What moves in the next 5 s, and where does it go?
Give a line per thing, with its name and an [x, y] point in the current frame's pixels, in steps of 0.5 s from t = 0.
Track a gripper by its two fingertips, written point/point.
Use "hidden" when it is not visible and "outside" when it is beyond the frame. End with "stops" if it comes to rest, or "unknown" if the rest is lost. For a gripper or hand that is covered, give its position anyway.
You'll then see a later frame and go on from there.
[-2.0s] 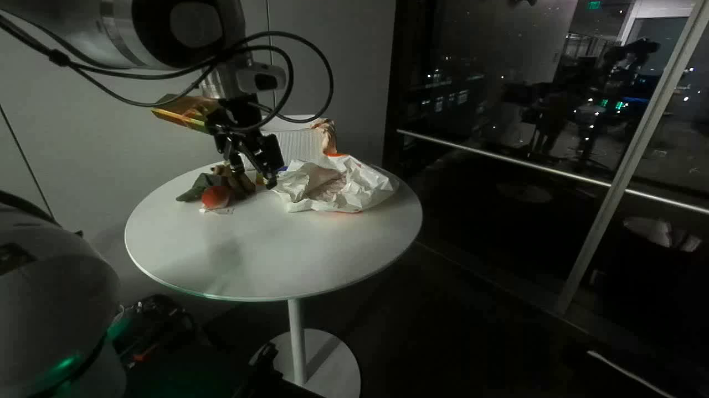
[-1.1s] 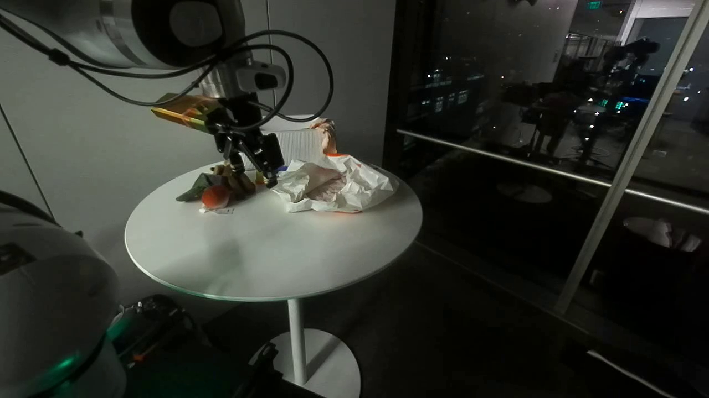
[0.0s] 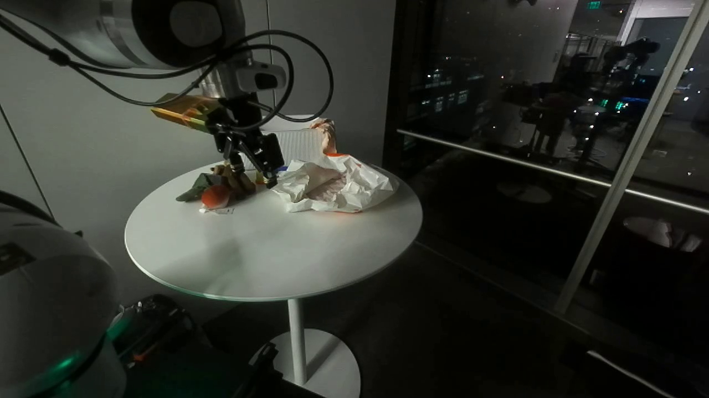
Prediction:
orange plush carrot with green leaves: [208, 192] [208, 192] [208, 192] [208, 192] [208, 192] [208, 193] [216, 186] [231, 166] [272, 154] [293, 168] [291, 170]
gripper: [274, 185]/[243, 174] [245, 177]/[211, 174] [212, 171]/[177, 175] [225, 179]/[194, 186] [217, 196]/[188, 202] [220, 199]/[206, 204] [219, 201]/[217, 202] [241, 164]/[239, 165] [281, 156]/[279, 157] [300, 167]/[299, 168] [294, 170]/[293, 173]

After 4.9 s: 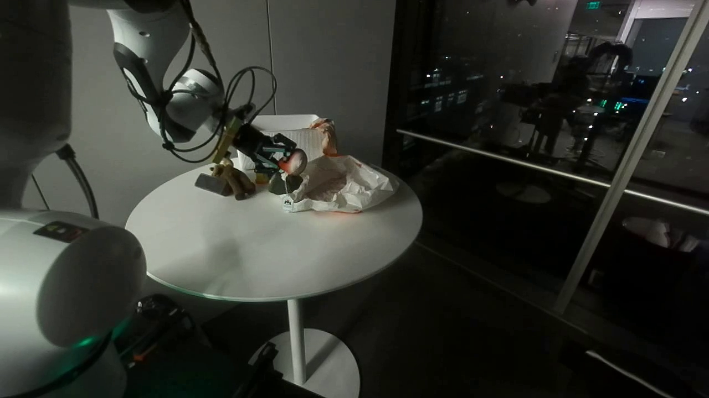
orange plush carrot with green leaves: [290, 170] [294, 170] [294, 174] [297, 182] [310, 182] [317, 186] stops
gripper: [296, 170]/[294, 172] [299, 169]/[298, 172] [297, 173]/[296, 175] [301, 185]/[300, 186] [324, 181]/[322, 184] [330, 176]/[321, 188] [303, 161]/[281, 175] [255, 159]/[228, 172] [244, 161]/[218, 174] [225, 157]/[202, 171] [239, 156]/[220, 171]

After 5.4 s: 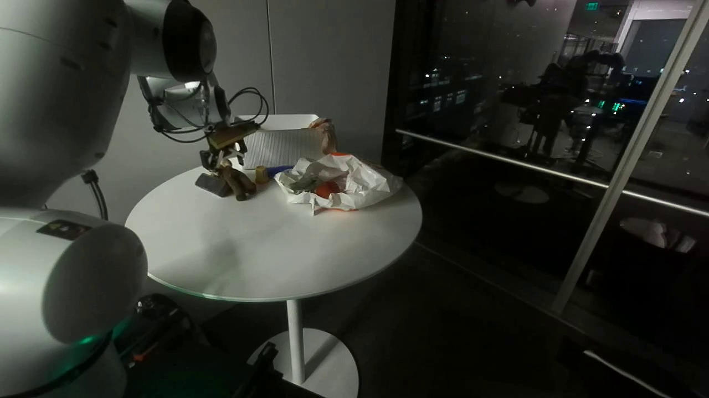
brown plush animal: [236, 181] [237, 181] [238, 174] [239, 166] [257, 152] [272, 158] [287, 167] [308, 169] [323, 170] [323, 173] [323, 176]
gripper: [241, 165]/[219, 176] [244, 174]/[222, 183] [245, 181]/[232, 186] [240, 166]/[237, 167] [259, 148]/[257, 149] [278, 156]/[276, 158] [292, 162]/[290, 164] [315, 166]/[313, 168] [331, 161]/[329, 164] [318, 166]/[316, 168] [331, 173]/[324, 181]

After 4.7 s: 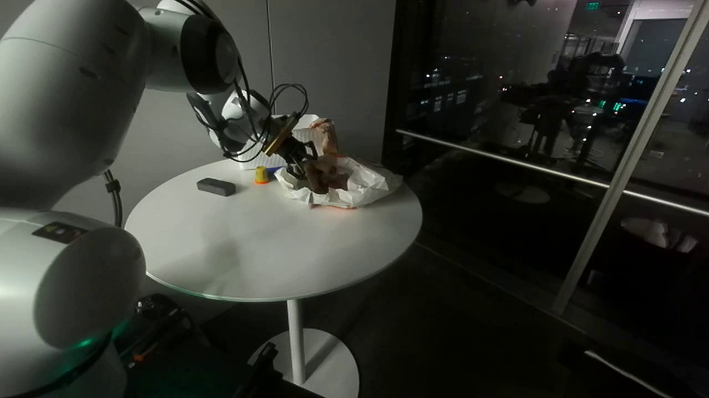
orange plush carrot with green leaves: [319, 185] [323, 183] [323, 182] [323, 182] [323, 182] [327, 182] [333, 179] [338, 178] stops
brown plush animal: [323, 175] [323, 177] [322, 177] [321, 177] [321, 177] [327, 179] [334, 181] [339, 180] stops
white and orange plastic bag: [339, 182] [343, 181] [343, 181] [343, 181] [343, 181] [347, 181] [353, 181] [356, 180] stops
gripper: [322, 171]/[320, 173] [329, 169]/[319, 180] [313, 148]/[296, 166] [285, 152]/[264, 166] [290, 161]/[268, 175] [304, 176]/[280, 187] [310, 190]/[285, 199] [316, 188]/[291, 197] [310, 179]/[287, 189] [314, 185]/[297, 192] [318, 189]/[314, 190]

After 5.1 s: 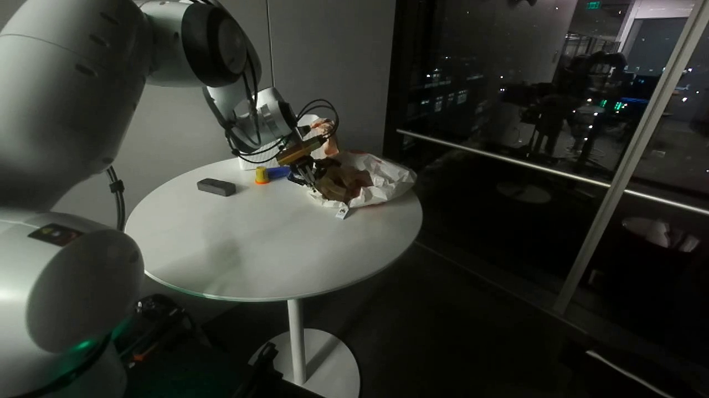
orange plush carrot with green leaves: [340, 178] [338, 178] [323, 180] [306, 184] hidden [302, 185] stops
brown plush animal: [341, 181] [338, 181] [321, 181] [304, 181] [307, 172] [300, 177] [294, 184] stops
white and orange plastic bag: [359, 180] [357, 180] [341, 181] [322, 181] [319, 176] [317, 178] [314, 183] stops
gripper: [317, 190]/[315, 191] [312, 188]/[310, 189] [286, 180]/[284, 181] [269, 180]/[266, 180] [278, 146]/[275, 147] [277, 148]/[275, 149] [275, 183]/[273, 184] [281, 181]/[267, 185] [274, 152]/[252, 162] [259, 155]/[240, 165] [260, 160]/[244, 170]

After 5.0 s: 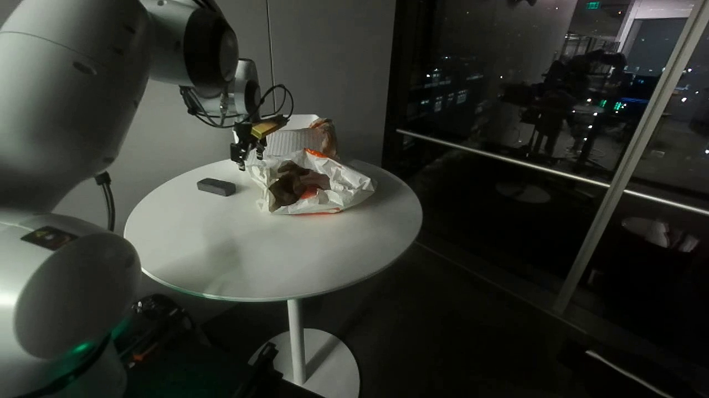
small yellow tub with orange lid: hidden hidden hidden hidden [278, 143] [296, 138] [305, 162] [309, 171] [313, 180] stops
gripper: [260, 160]/[244, 170] [265, 164]/[251, 175] [269, 169]/[259, 178] [269, 169]/[263, 175] [281, 141]/[273, 147] [307, 127]/[297, 134] [309, 166]/[297, 172] [313, 177]/[302, 183] [318, 175]/[301, 187] [310, 146]/[290, 162] [274, 144]/[257, 160]

